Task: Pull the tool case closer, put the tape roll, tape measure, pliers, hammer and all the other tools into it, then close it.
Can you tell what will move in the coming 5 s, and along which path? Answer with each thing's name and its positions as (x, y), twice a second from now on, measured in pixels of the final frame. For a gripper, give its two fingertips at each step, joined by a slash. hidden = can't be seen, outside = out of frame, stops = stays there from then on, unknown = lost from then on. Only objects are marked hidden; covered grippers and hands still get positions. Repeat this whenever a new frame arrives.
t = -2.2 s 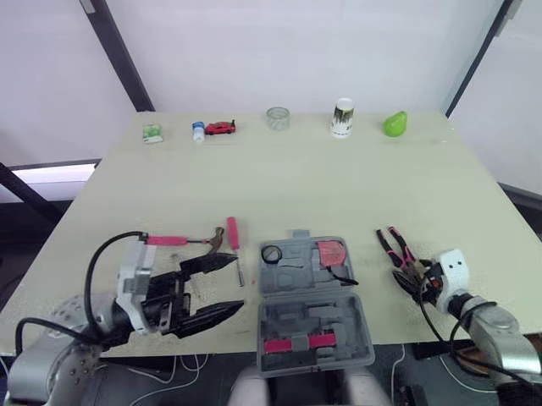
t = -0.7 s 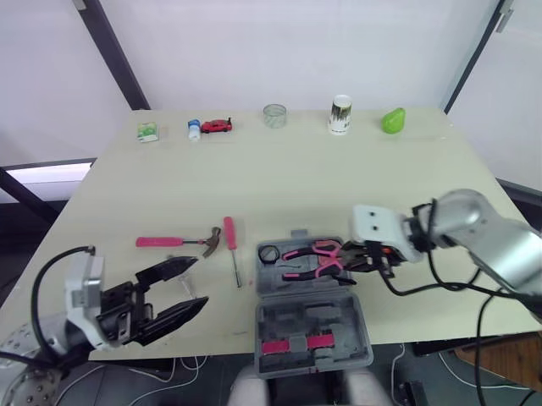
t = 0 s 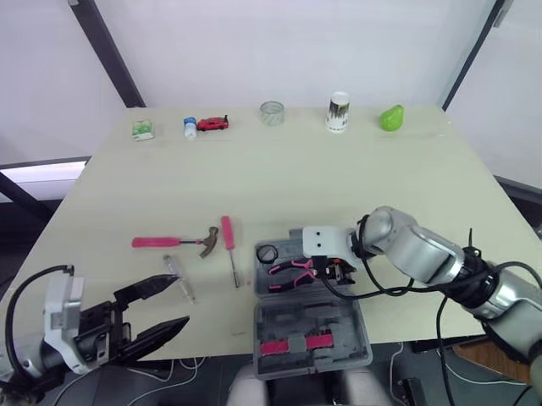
pink and black pliers: (302, 274) (287, 278) (292, 279) (293, 279) (292, 282) (297, 283) stops
left gripper: (180, 277)/(190, 317) (180, 272)/(192, 313) (183, 273)/(196, 313) (185, 272)/(199, 311) (185, 271)/(199, 310) (190, 274)/(205, 308) (184, 281)/(203, 309) (163, 296)/(187, 314) (187, 299)/(201, 309) (222, 299)/(224, 302) (244, 303)/(246, 306)
right gripper: (319, 268)/(319, 276) (306, 272)/(306, 280) (303, 268)/(304, 298) (289, 270)/(289, 276) (290, 280)/(291, 286) (295, 283)/(296, 289) (321, 279)/(319, 289) (382, 265)/(371, 285) (386, 271)/(379, 285) (376, 282)/(375, 285) (360, 289)/(359, 293)

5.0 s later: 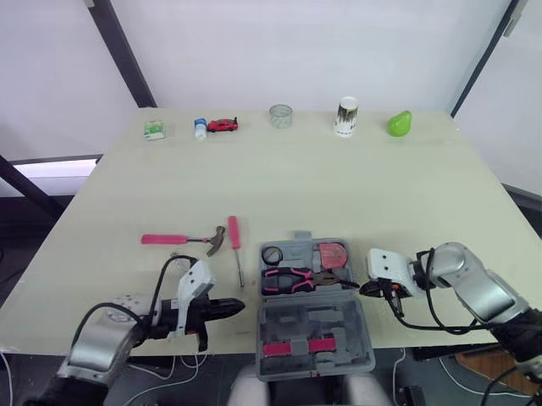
pink and black pliers: (297, 281) (297, 281) (298, 274) (299, 268) (299, 262) (299, 258) (299, 254) (299, 250) (302, 250) stops
grey tool case: (312, 306) (312, 306) (308, 301) (308, 294) (307, 287) (307, 282) (307, 277) (307, 271) (311, 273) stops
left gripper: (244, 303)/(246, 306) (263, 298)/(265, 300) (263, 290)/(265, 293) (264, 283)/(266, 286) (265, 277)/(267, 279) (265, 272)/(267, 274) (266, 266)/(267, 269) (266, 261)/(268, 264) (270, 261)/(271, 264) (273, 262)/(275, 264) (274, 263)/(276, 265)
right gripper: (360, 289)/(359, 293) (354, 290)/(353, 293) (352, 288)/(351, 292) (350, 283)/(349, 286) (347, 277)/(346, 280) (347, 272)/(346, 276) (346, 268)/(345, 272) (346, 264)/(345, 267) (349, 263)/(348, 266) stops

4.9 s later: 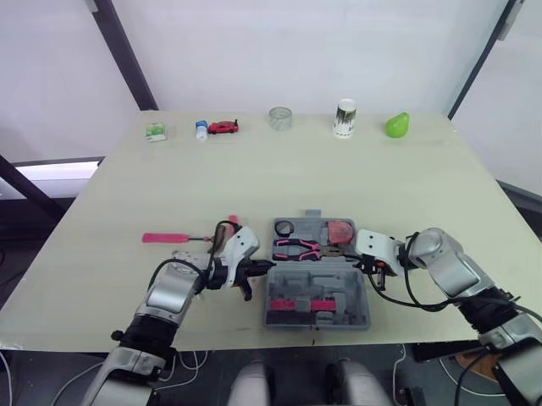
left gripper: (274, 263)/(276, 266) (272, 262)/(274, 265) (269, 264)/(271, 266) (247, 247)/(249, 249) (201, 234)/(210, 238) (153, 274)/(176, 280) (130, 289)/(163, 299) (142, 255)/(179, 254) (168, 268)/(197, 257) (175, 272)/(200, 263) (186, 277)/(191, 275)
right gripper: (353, 264)/(352, 267) (351, 263)/(350, 266) (350, 264)/(349, 267) (360, 250)/(360, 252) (393, 232)/(389, 239) (432, 247)/(421, 266) (441, 250)/(426, 279) (362, 222)/(358, 266) (360, 233)/(362, 277) stops

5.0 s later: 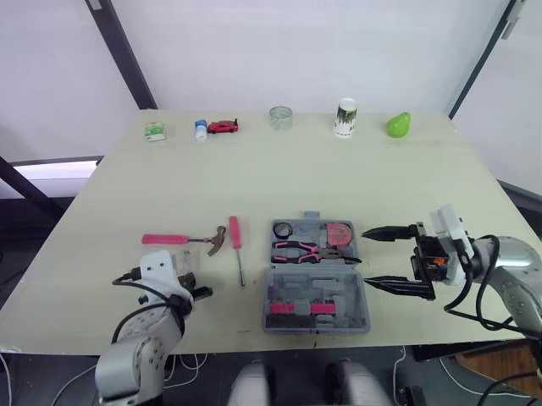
clear tester screwdriver: (188, 278) (213, 290) (216, 298) (216, 300) (216, 300) (216, 300) (218, 301) (205, 304) (191, 303) (218, 285) (223, 287)
left gripper: (186, 277)/(191, 275) (210, 290)/(216, 289) (210, 300)/(221, 297) (191, 300)/(218, 299) (195, 260)/(203, 290) (223, 277)/(202, 304) (223, 293)/(210, 305) (214, 299)/(212, 303) (209, 294)/(211, 298) (217, 283)/(225, 283) (215, 291)/(240, 288)
right gripper: (362, 234)/(363, 279) (360, 243)/(364, 289) (359, 244)/(362, 291) (355, 239)/(358, 288) (352, 233)/(354, 285) (356, 234)/(356, 285) (359, 235)/(359, 287) (360, 238)/(360, 290) (360, 242)/(360, 295) (359, 247)/(362, 302) (362, 250)/(367, 304)

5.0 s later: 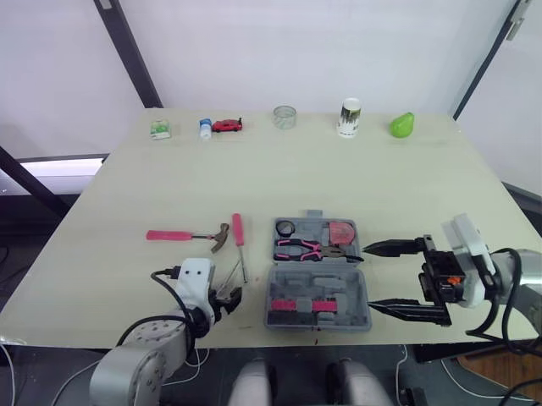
clear tester screwdriver: (223, 287) (226, 287) (230, 282) (250, 276) (289, 272) (307, 272) (311, 273) stops
left gripper: (215, 291)/(240, 288) (223, 286)/(233, 286) (230, 281)/(235, 284) (252, 276)/(255, 281) (291, 271)/(294, 277) (309, 270)/(311, 275) (310, 270)/(313, 276) (311, 262)/(314, 273) (312, 254)/(316, 270) (314, 250)/(317, 267) (315, 260)/(317, 263)
right gripper: (362, 250)/(367, 304) (363, 249)/(368, 302) (366, 248)/(371, 299) (380, 248)/(383, 297) (406, 250)/(404, 298) (417, 252)/(413, 298) (422, 254)/(418, 301) (422, 254)/(418, 301) (421, 254)/(417, 301) (420, 253)/(416, 301) (418, 251)/(413, 298)

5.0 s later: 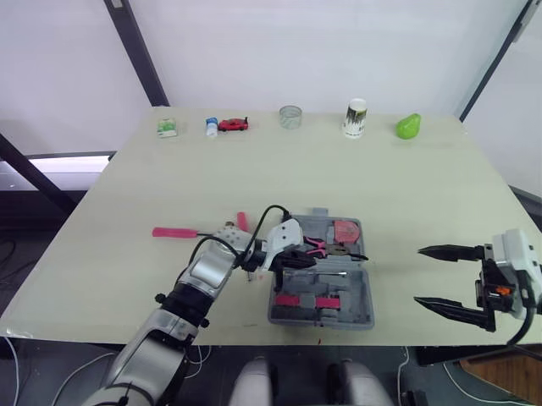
pink-handled hammer: (187, 240) (187, 240) (187, 240) (187, 240) (187, 240) (187, 240) (187, 240) (187, 240) (187, 242) (187, 260) (184, 309)
left gripper: (315, 260)/(317, 263) (314, 266)/(316, 270) (287, 244)/(289, 246) (237, 239)/(240, 242) (173, 290)/(196, 291) (153, 295)/(184, 301) (167, 257)/(189, 273) (182, 226)/(196, 250) (201, 228)/(207, 247) (202, 251)/(206, 257) (202, 294)/(205, 300)
right gripper: (418, 251)/(413, 298) (417, 248)/(413, 295) (395, 226)/(383, 264) (370, 210)/(350, 235) (414, 247)/(394, 269) (425, 261)/(409, 289) (387, 242)/(377, 278) (357, 227)/(351, 269) (358, 230)/(352, 272) (360, 236)/(352, 279) (354, 247)/(349, 293)

